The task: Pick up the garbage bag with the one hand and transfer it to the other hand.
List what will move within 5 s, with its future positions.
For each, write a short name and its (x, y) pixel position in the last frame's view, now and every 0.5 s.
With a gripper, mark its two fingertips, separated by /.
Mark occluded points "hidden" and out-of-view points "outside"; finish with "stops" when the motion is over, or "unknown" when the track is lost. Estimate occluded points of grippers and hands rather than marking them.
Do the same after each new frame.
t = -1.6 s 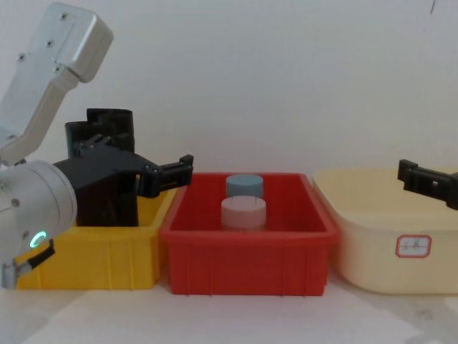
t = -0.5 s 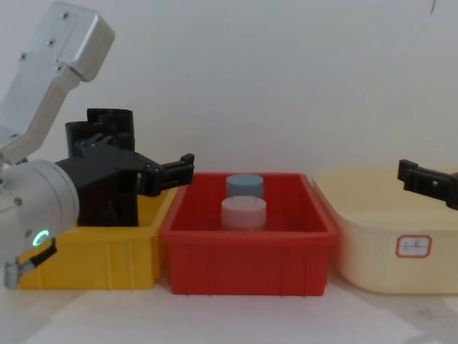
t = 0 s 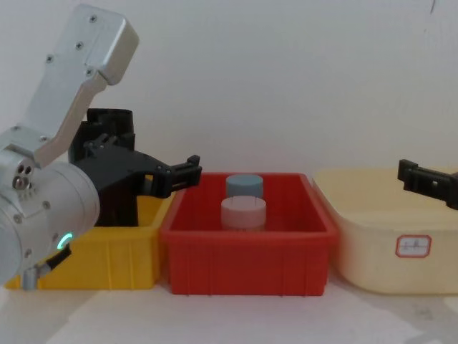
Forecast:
black garbage bag roll: (92, 192) (92, 192) (92, 192) (92, 192) (92, 192) (92, 192) (95, 191) (112, 176) (166, 139) (239, 93) (295, 83)
robot's left gripper: (138, 137)/(199, 162) (106, 142)/(172, 167) (63, 152)/(132, 172) (52, 162)/(121, 174) (49, 154)/(115, 162) (55, 147)/(118, 154) (75, 146)/(128, 152) (96, 136)/(127, 139) (147, 85)/(175, 89) (225, 40)/(254, 45) (317, 10)/(349, 12)

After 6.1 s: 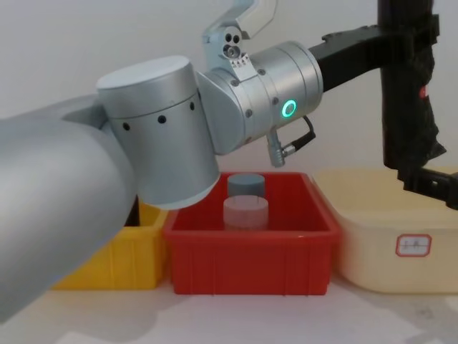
black garbage bag roll: (408, 82) (407, 85) (405, 87) (404, 88) (402, 88) (408, 85) (429, 84) (457, 114) (457, 188) stops
robot's left gripper: (402, 20)/(437, 18) (399, 28)/(434, 26) (399, 30)/(433, 28) (398, 30)/(433, 29) (398, 31)/(432, 29) (392, 31)/(441, 29) (381, 32)/(453, 29) (381, 32)/(453, 28) (381, 32)/(453, 29) (381, 32)/(453, 28) (376, 30)/(449, 26)
robot's right gripper: (401, 166)/outside (397, 153)/outside (377, 140)/(440, 127) (359, 134)/(420, 121) (364, 126)/(403, 117) (370, 120)/(403, 112) (394, 116)/(428, 112) (441, 130)/outside (446, 128)/outside (445, 78)/outside (433, 40)/outside

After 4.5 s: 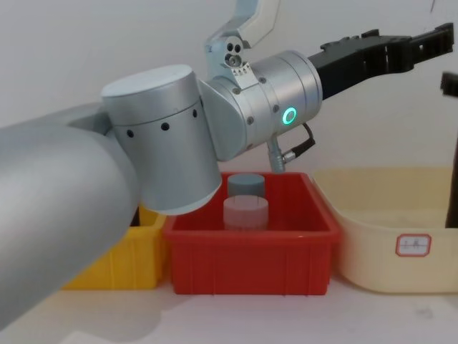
robot's left gripper: (381, 32)/(453, 28) (376, 30)/(449, 26) (322, 14)/(392, 12) (233, 1)/(300, 1) outside outside outside outside stops
robot's right gripper: (445, 78)/outside (433, 40)/outside (416, 54)/outside (375, 64)/(436, 60) (295, 82)/(353, 76) (224, 131)/(280, 117) (185, 183)/(239, 157) (197, 187)/(246, 164) (212, 198)/(258, 176) (218, 213)/(262, 190) (217, 216)/(254, 198)

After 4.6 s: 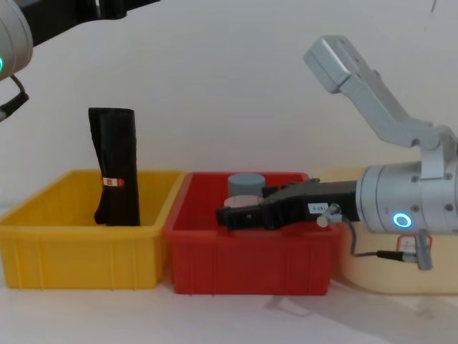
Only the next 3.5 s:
pink-lidded toothpick jar: (245, 231) (240, 230) (264, 187) (288, 144) (336, 129) (366, 156) (399, 200) (414, 219)
robot's right gripper: (217, 214)/(261, 192) (218, 217)/(251, 200) (224, 203)/(254, 189) (266, 122)/(297, 113) (322, 94)/(355, 87) (346, 137)/(379, 128) (357, 152)/(402, 139) (347, 116)/(398, 104)

